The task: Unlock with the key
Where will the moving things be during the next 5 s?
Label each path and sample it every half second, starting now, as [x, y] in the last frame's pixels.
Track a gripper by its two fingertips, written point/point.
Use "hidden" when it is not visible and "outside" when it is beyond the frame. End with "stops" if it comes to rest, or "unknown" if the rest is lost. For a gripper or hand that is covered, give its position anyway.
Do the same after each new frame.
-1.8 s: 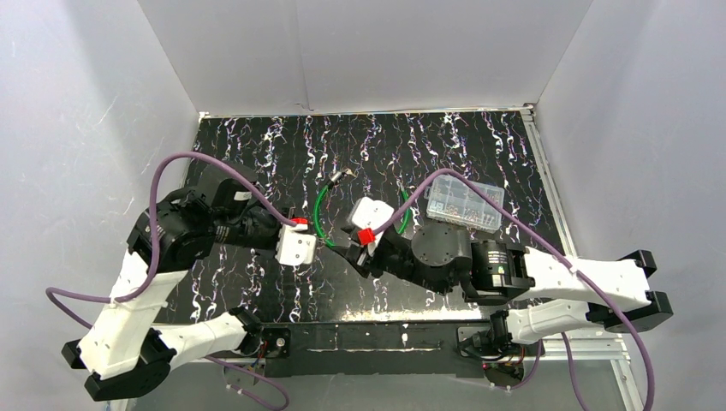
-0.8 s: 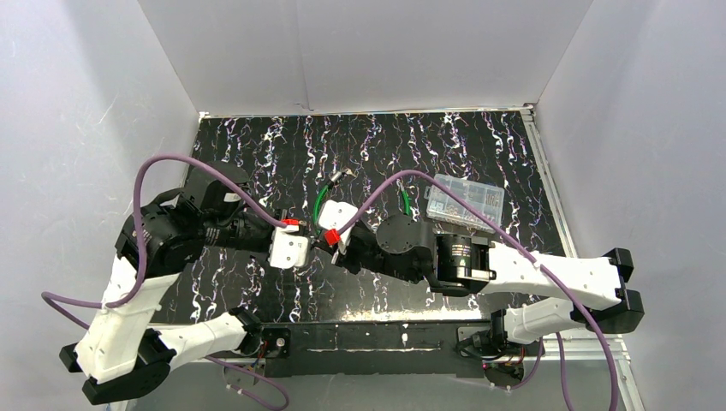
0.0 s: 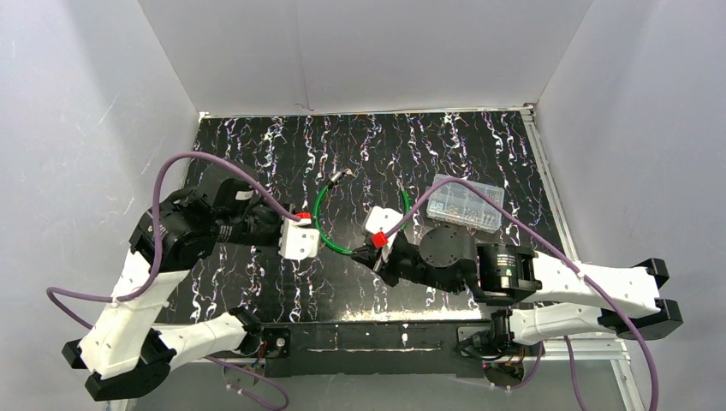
small silver key: hidden [375, 255] hidden hidden hidden hidden hidden hidden hidden [362, 234] [355, 235]
left gripper: [316, 236]/[314, 243] [330, 260]/[327, 269] [342, 265]/[339, 277] [352, 254]/[348, 271] [362, 243]/[358, 265] [365, 242]/[361, 262] [363, 247]/[360, 261] [365, 250]/[363, 254] [364, 249]/[362, 253] [355, 229]/[354, 234] [349, 228]/[348, 234]
right gripper: [352, 252]/[351, 257] [369, 255]/[368, 260] [376, 256]/[375, 260] [372, 254]/[371, 259] [369, 253]/[368, 257] [365, 251]/[364, 255] [361, 248]/[360, 253] [362, 243]/[362, 247] [361, 241]/[360, 246] [365, 237]/[353, 261] [362, 235]/[354, 254]

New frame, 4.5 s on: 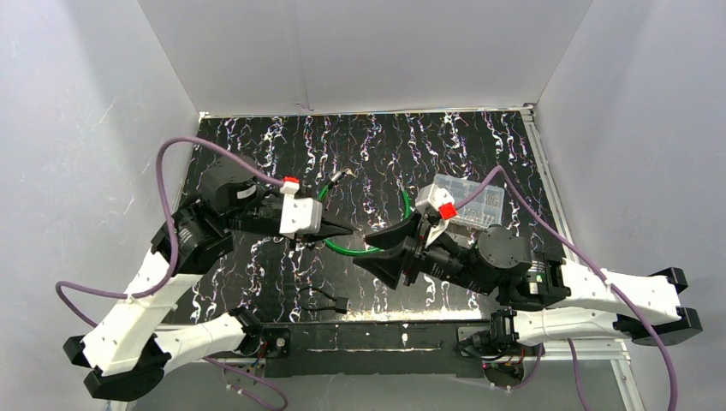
small brass padlock: [353, 232] [346, 232] [340, 232] [334, 233] [334, 230] [334, 226] [319, 236] [297, 229] stops
small silver key: [362, 234] [355, 235] [349, 236] [343, 237] [343, 235] [343, 231] [361, 236] [385, 251] hidden hidden hidden
left gripper: [355, 229]/[354, 234] [349, 228]/[347, 234] [344, 227]/[341, 233] [338, 226]/[335, 233] [339, 222]/[336, 230] [340, 218]/[337, 227] [334, 207]/[324, 231] [323, 226]/[312, 263] [324, 302]/[314, 311] [341, 302]/[334, 313] [351, 302]/[345, 314]
right gripper: [365, 237]/[353, 261] [362, 235]/[354, 254] [359, 232]/[355, 248] [356, 229]/[356, 241] [343, 229]/[343, 235] [343, 226]/[343, 231] [360, 230]/[360, 235] [387, 246]/[387, 250] [404, 256]/[404, 260] [416, 255]/[416, 259] [425, 254]/[425, 257]

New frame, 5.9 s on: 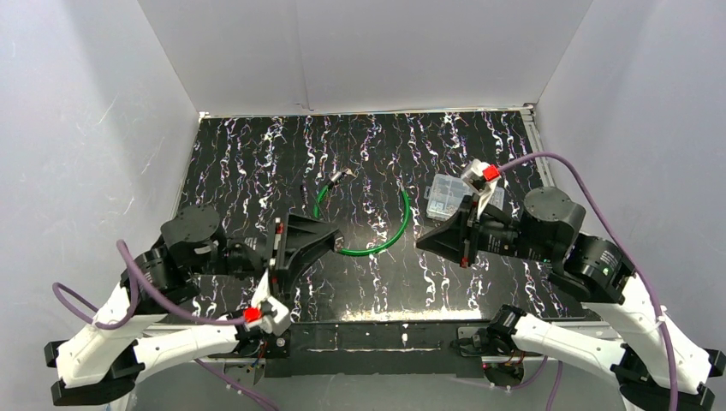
black padlock with cable loop: [328, 235] [330, 232] [332, 229] [332, 229] hidden hidden hidden hidden hidden [344, 263] [341, 261]
left gripper: [339, 229]/[336, 241] [342, 224]/[338, 237] [345, 219]/[341, 234] [346, 219]/[341, 233] [352, 233]/[348, 244] [360, 265]/[351, 276] [364, 283]/[352, 293] [366, 278]/[358, 289] [372, 273]/[365, 288] [375, 262]/[363, 279] [370, 249]/[352, 260]
right gripper: [416, 242]/[416, 245] [403, 243]/[403, 247] [391, 245]/[391, 249] [386, 241]/[386, 245] [393, 233]/[393, 237] [409, 232]/[409, 236] [419, 233]/[419, 237] stops

